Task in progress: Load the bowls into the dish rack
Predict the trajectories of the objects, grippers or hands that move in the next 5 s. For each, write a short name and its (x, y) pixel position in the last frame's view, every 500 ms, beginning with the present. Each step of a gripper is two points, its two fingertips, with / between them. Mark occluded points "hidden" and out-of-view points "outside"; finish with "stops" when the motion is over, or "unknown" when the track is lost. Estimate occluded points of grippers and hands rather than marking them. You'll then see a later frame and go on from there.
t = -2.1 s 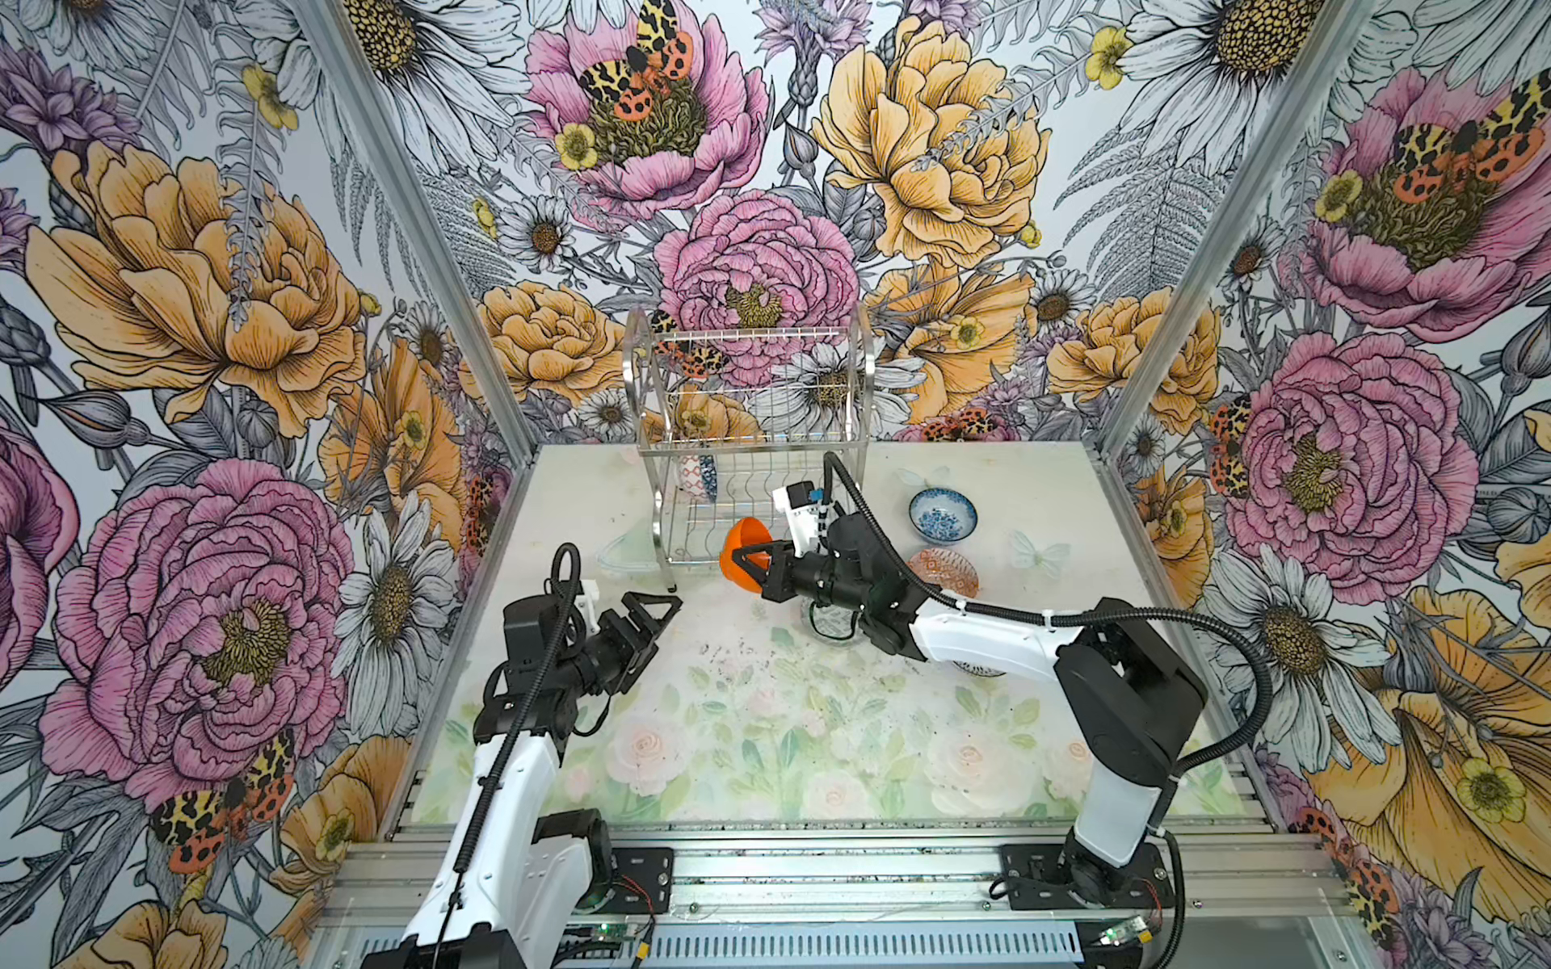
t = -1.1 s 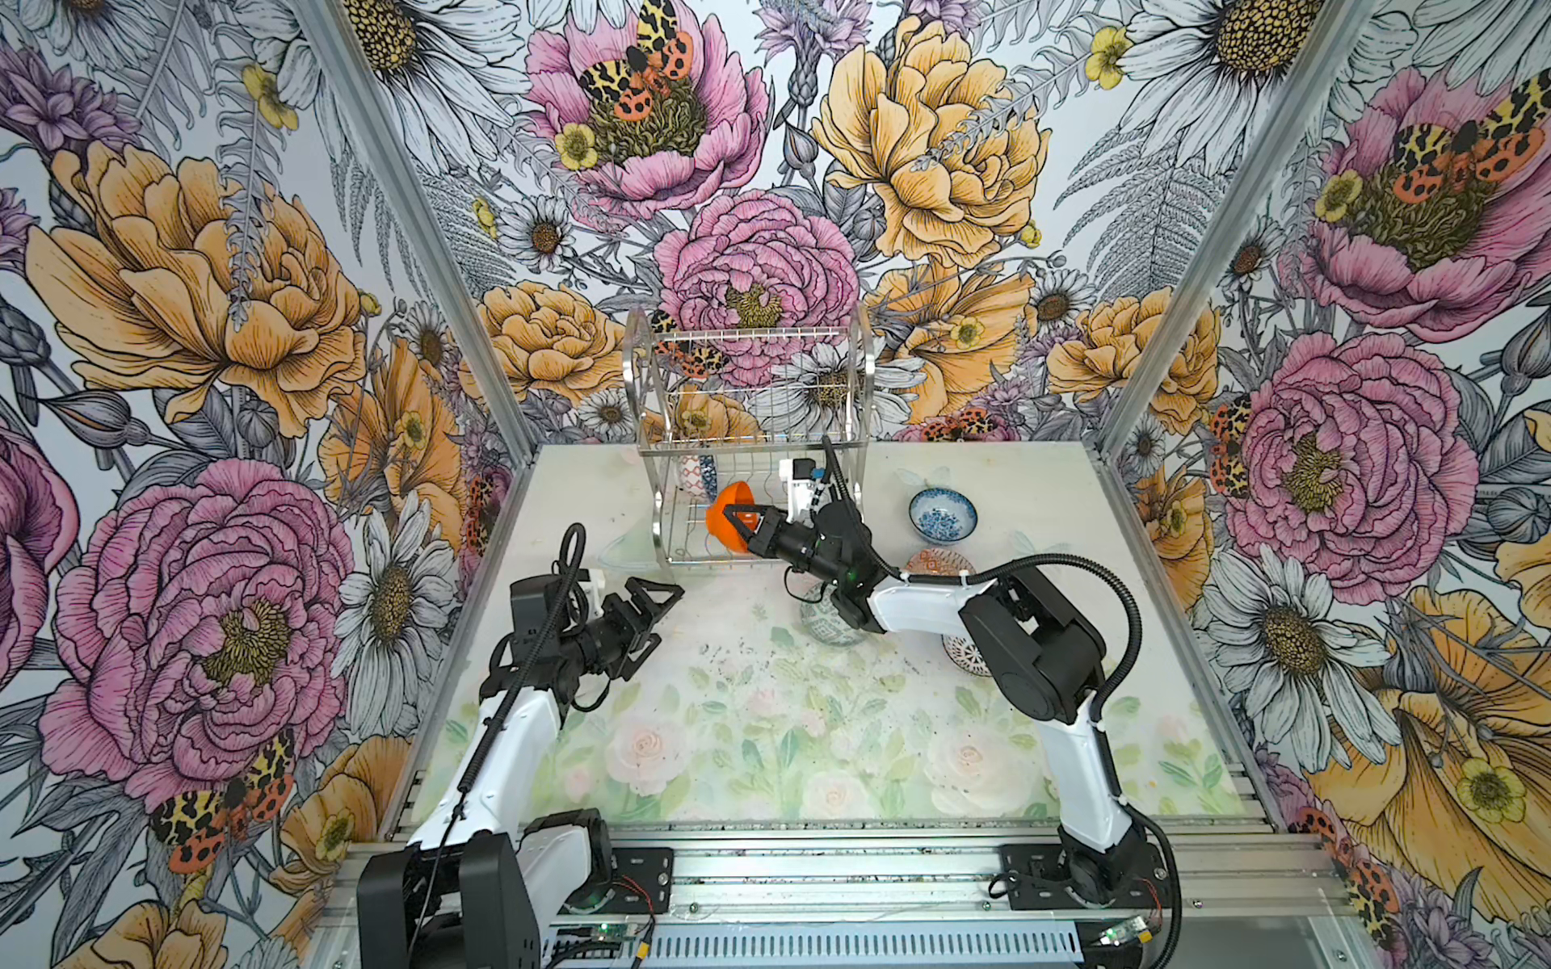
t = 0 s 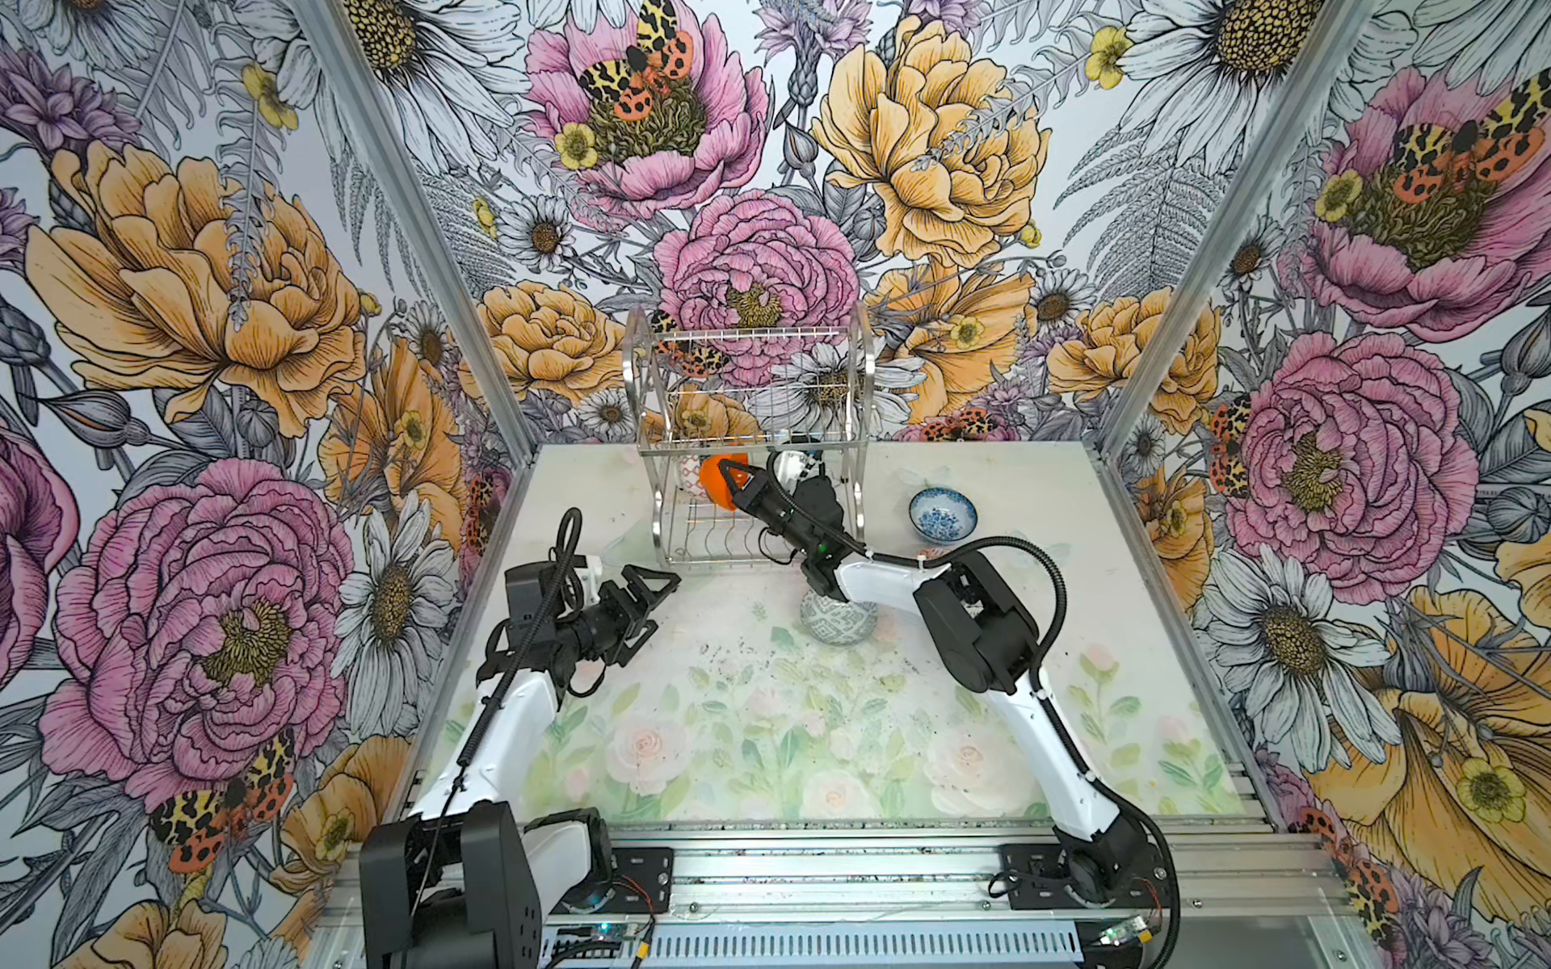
robot's left gripper: (656, 623)/(677, 579) (658, 623)/(679, 580) (666, 622)/(685, 579) (696, 590)/(719, 553) (699, 579)/(728, 544) stops

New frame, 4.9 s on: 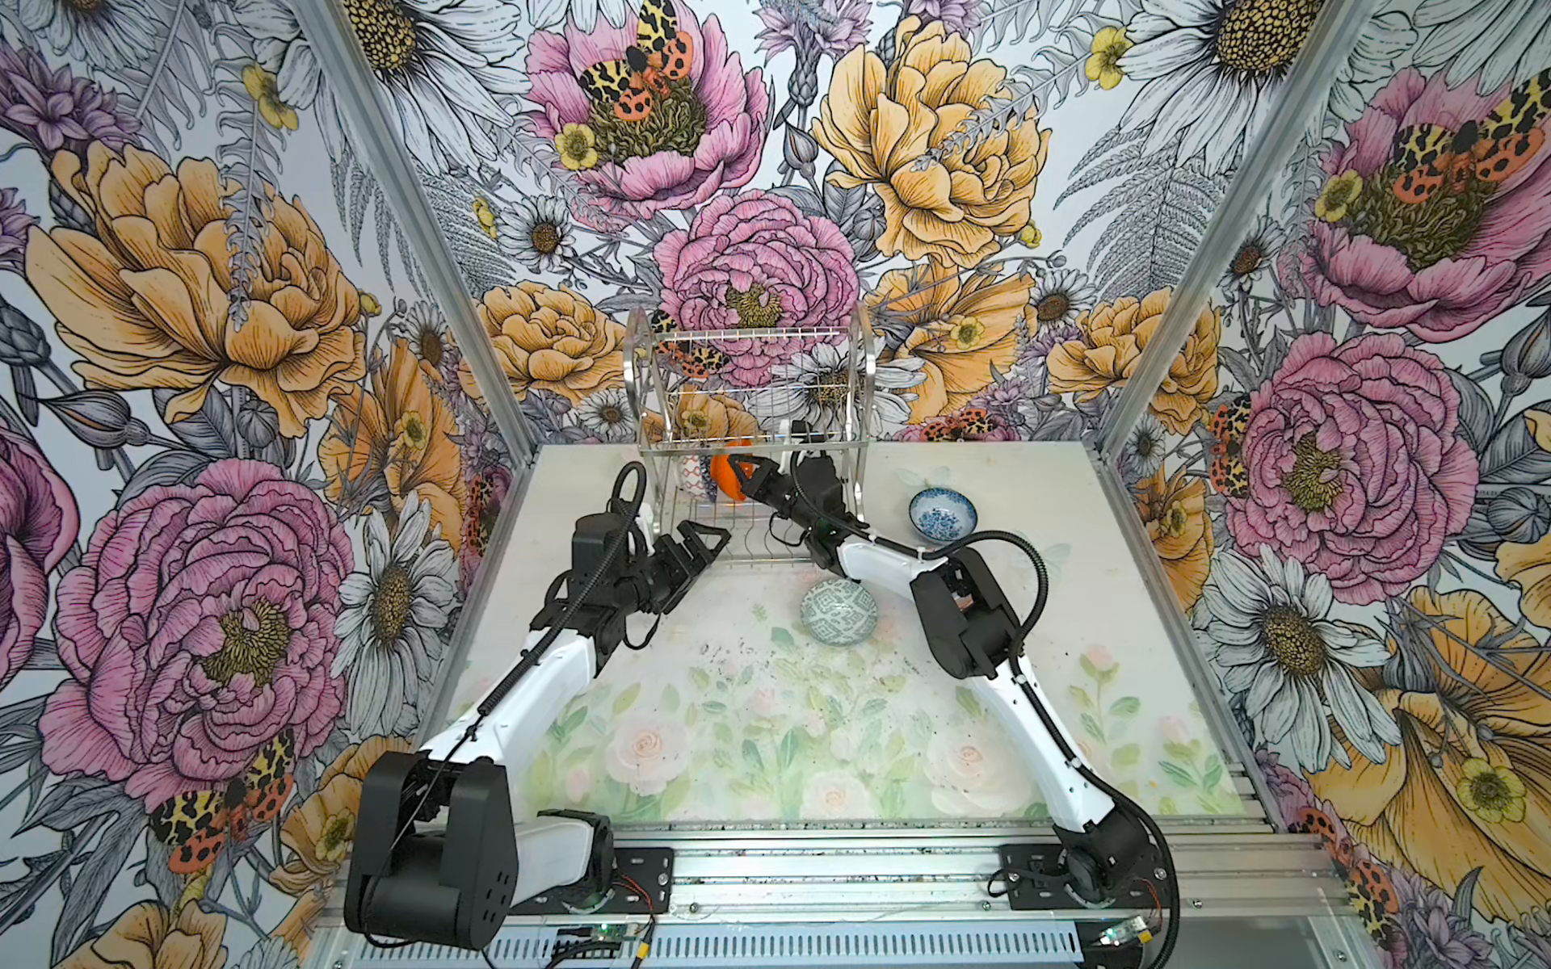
robot's right gripper: (733, 457)/(734, 457) (732, 458)/(733, 459) (731, 459)/(733, 459) (731, 461)/(733, 461) (730, 464)/(734, 464) (730, 467)/(736, 467) (729, 469)/(738, 470) (735, 473)/(745, 475) stops

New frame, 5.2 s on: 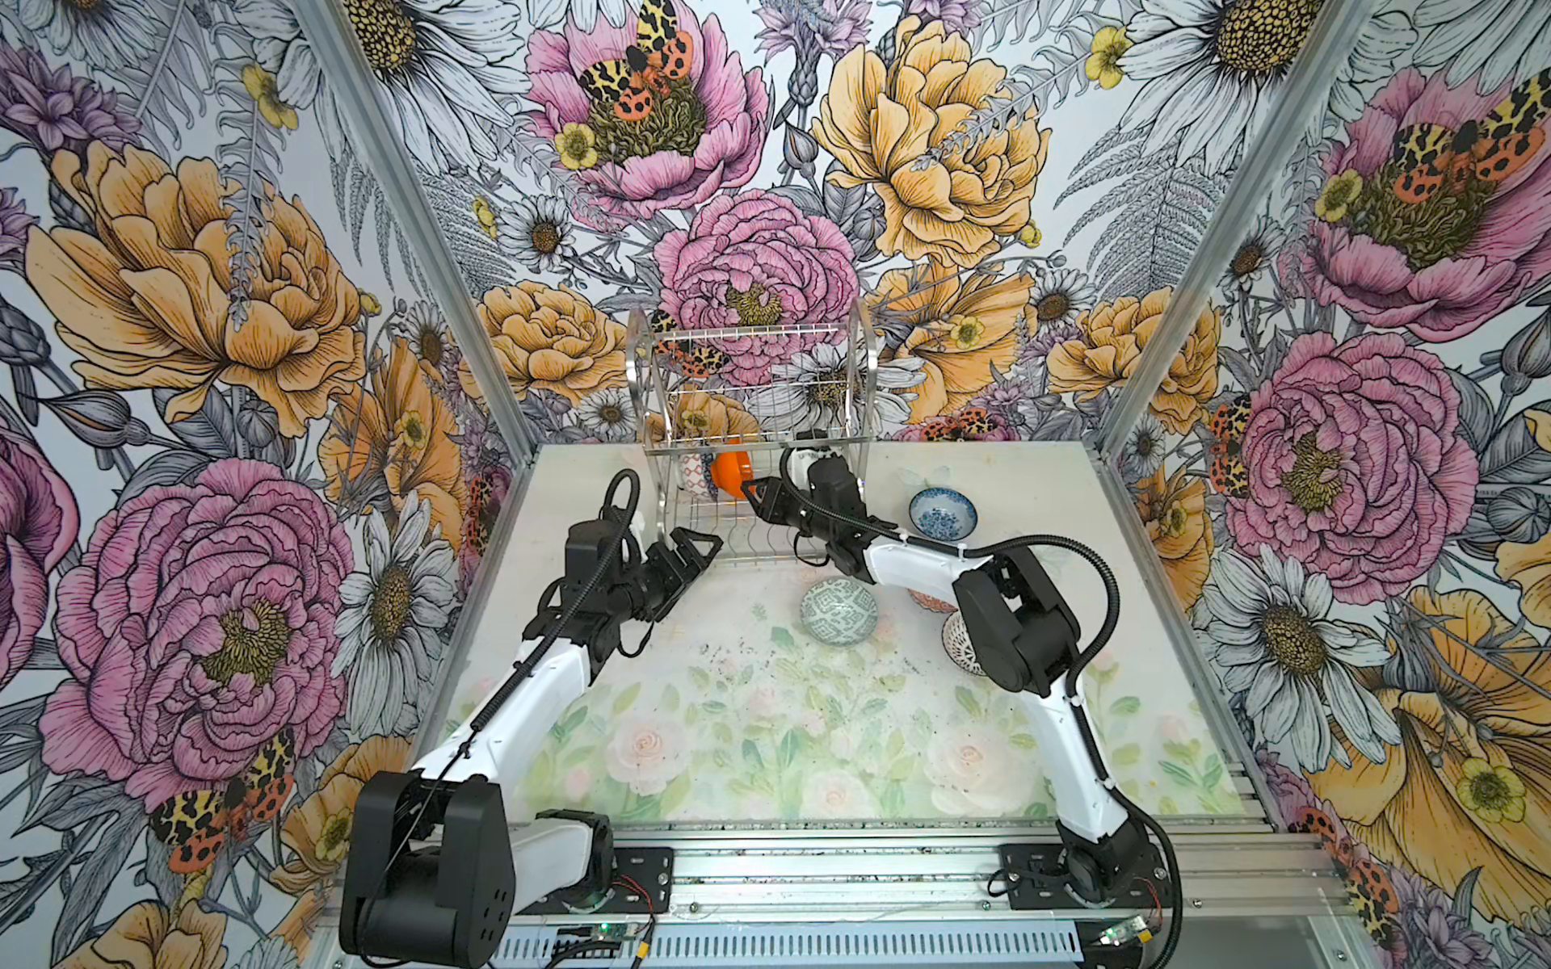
robot's left gripper: (689, 579)/(720, 542) (695, 589)/(730, 553) (697, 590)/(734, 556) (710, 600)/(751, 567) (729, 617)/(773, 588) (740, 655)/(784, 625) (740, 671)/(781, 640) (730, 672)/(767, 638) stops
robot's right gripper: (743, 484)/(756, 487) (749, 494)/(767, 498) (746, 498)/(772, 502) (753, 507)/(788, 512) (783, 528)/(823, 528) (805, 571)/(853, 567) (786, 629)/(829, 619) (785, 625)/(818, 616) (792, 627)/(814, 621) (801, 618)/(808, 616) (795, 619)/(799, 617)

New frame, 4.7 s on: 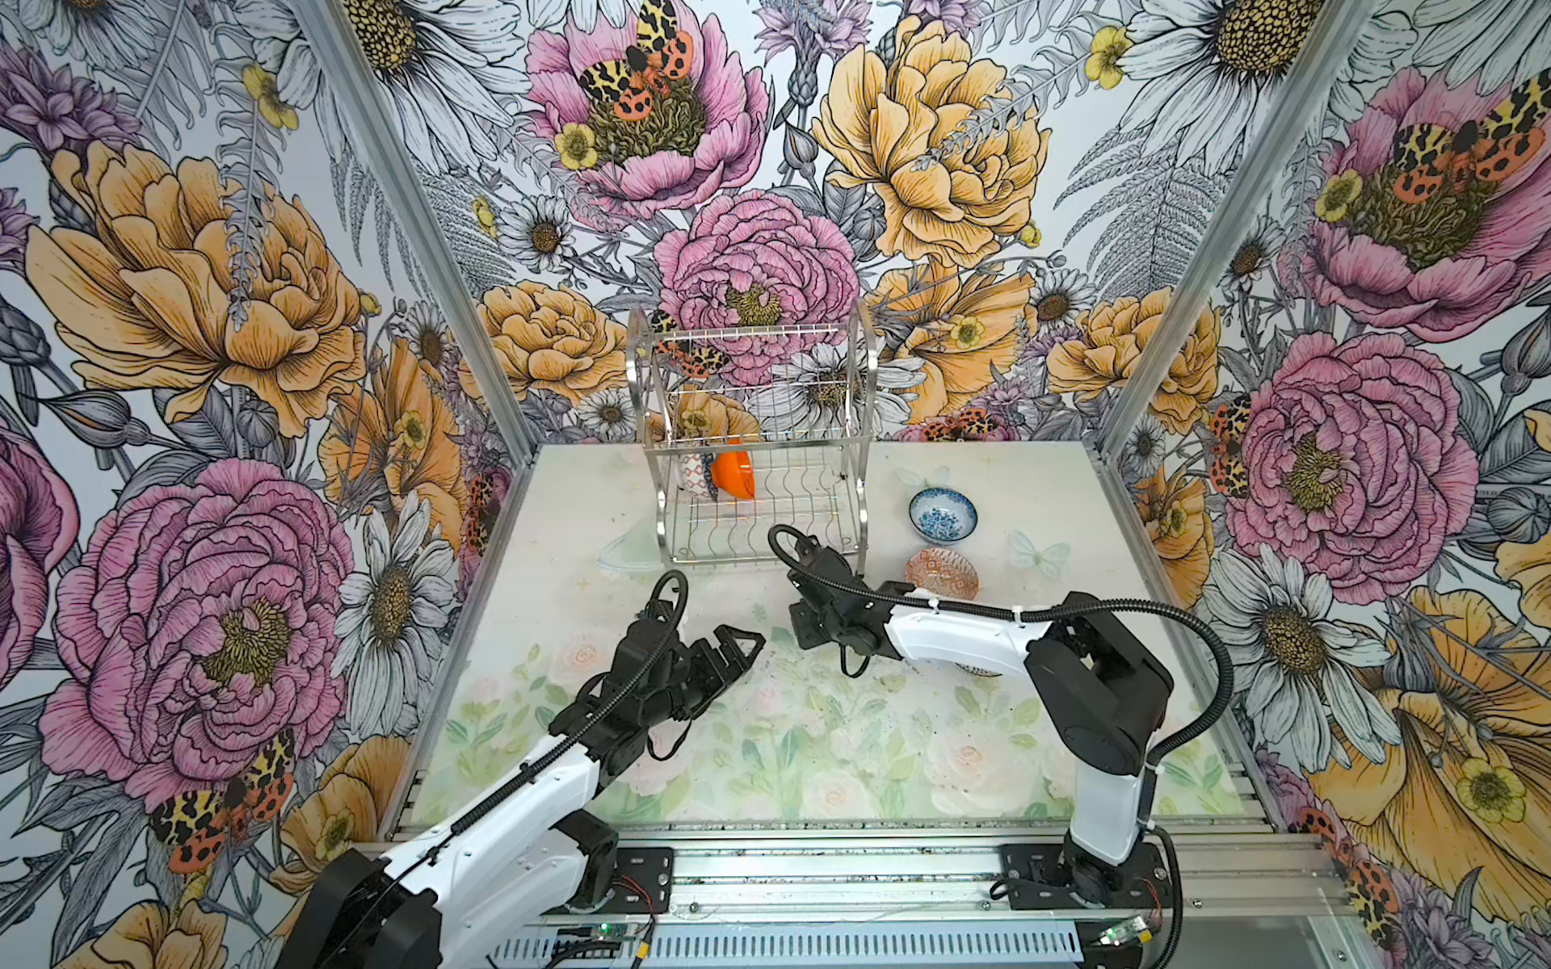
green and white patterned bowl: (834, 603) (816, 598) (799, 583) (784, 556) (772, 547) (767, 535) (761, 516) (759, 497) (755, 485) stops
robot's left gripper: (726, 674)/(762, 639) (724, 672)/(759, 637) (711, 667)/(743, 631) (700, 654)/(733, 617) (697, 644)/(729, 607) (694, 638)/(726, 600) (691, 633)/(722, 594) (693, 611)/(722, 572) (690, 601)/(717, 560) (690, 594)/(715, 552) (689, 583)/(713, 541)
robot's right gripper: (803, 617)/(808, 615) (785, 623)/(788, 622) (788, 586)/(791, 586) (774, 544)/(776, 544) (767, 533)/(769, 533) (767, 518)/(768, 519) (762, 495)/(763, 496) (763, 485)/(763, 486) (760, 467)/(761, 468) (755, 462)/(756, 463) (760, 454)/(761, 455)

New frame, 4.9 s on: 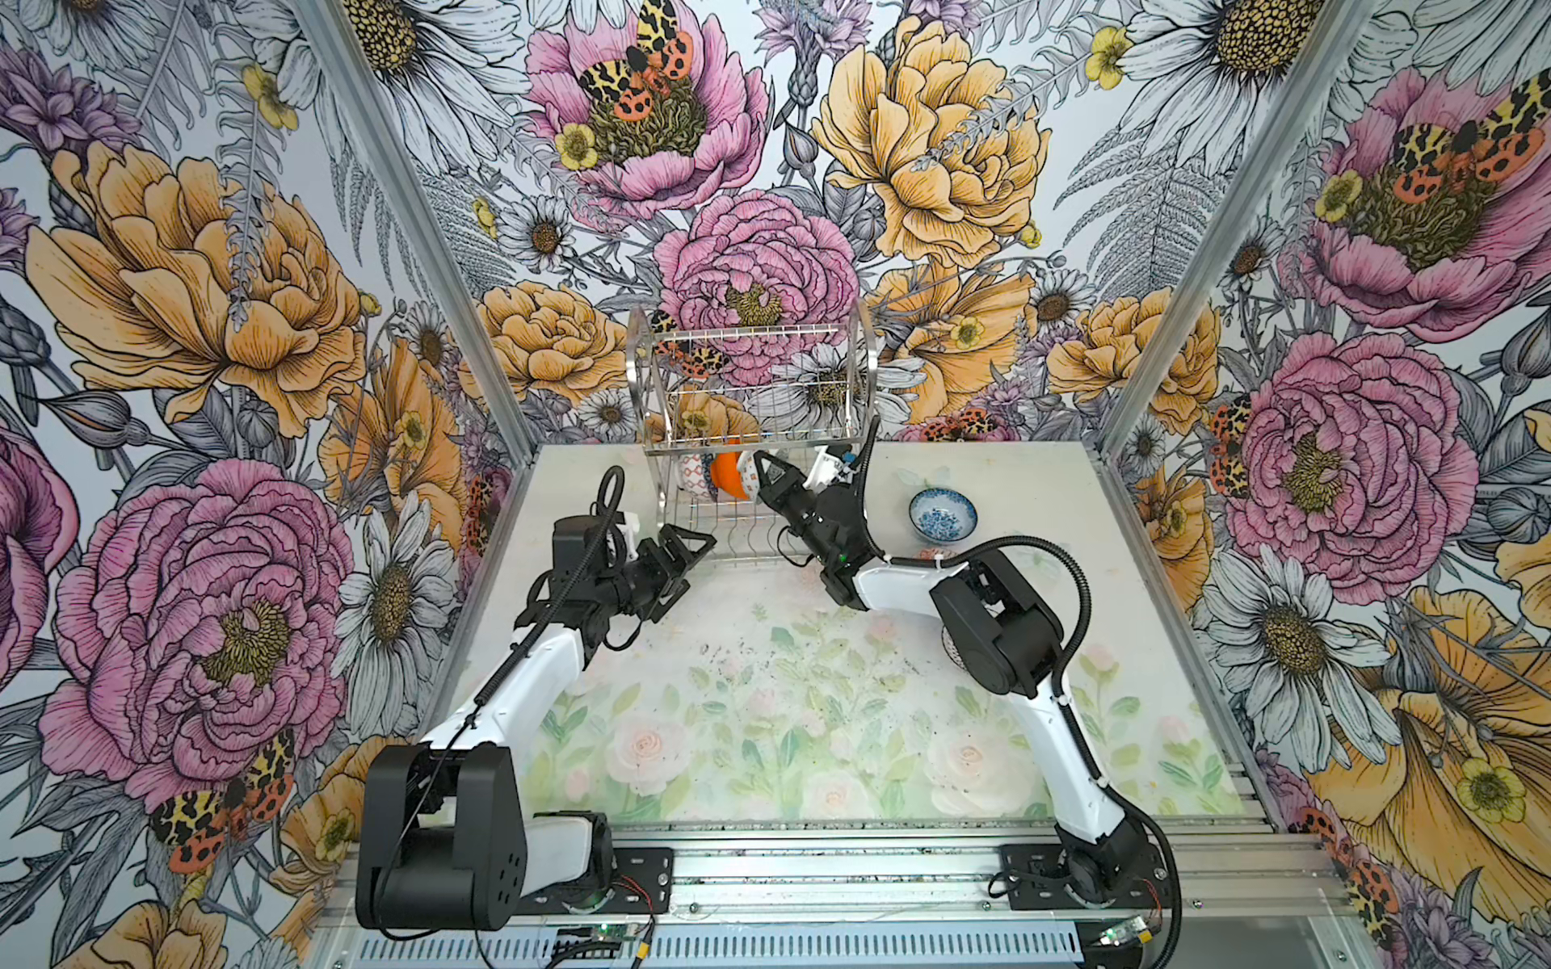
robot's left gripper: (688, 582)/(713, 540) (683, 572)/(706, 529) (676, 562)/(698, 518) (679, 560)/(701, 516) (680, 559)/(701, 515) (680, 558)/(701, 513) (680, 556)/(701, 512) (681, 556)/(701, 511) (681, 556)/(701, 511) (681, 554)/(701, 509) (697, 557)/(716, 513)

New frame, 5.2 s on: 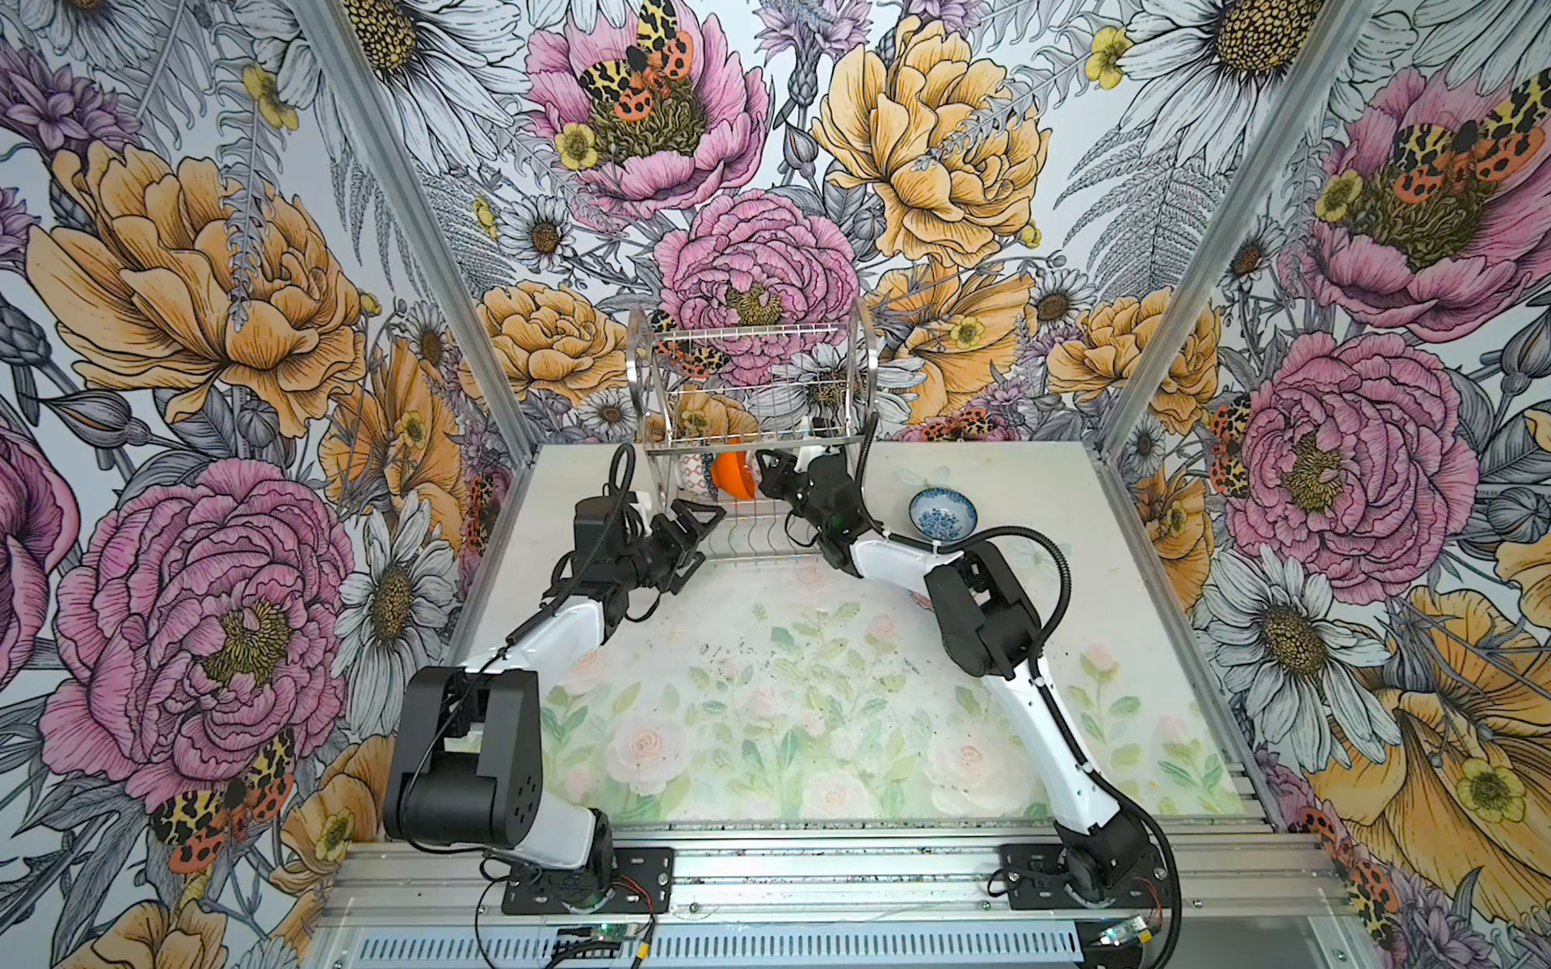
robot's right gripper: (760, 451)/(762, 452) (758, 455)/(760, 455) (758, 458)/(761, 458) (763, 461)/(769, 461) (765, 467)/(774, 467) (767, 471)/(778, 472) (770, 475)/(783, 476) (771, 475)/(787, 477) (772, 478)/(790, 480) (773, 484)/(793, 485) (765, 502)/(796, 503)

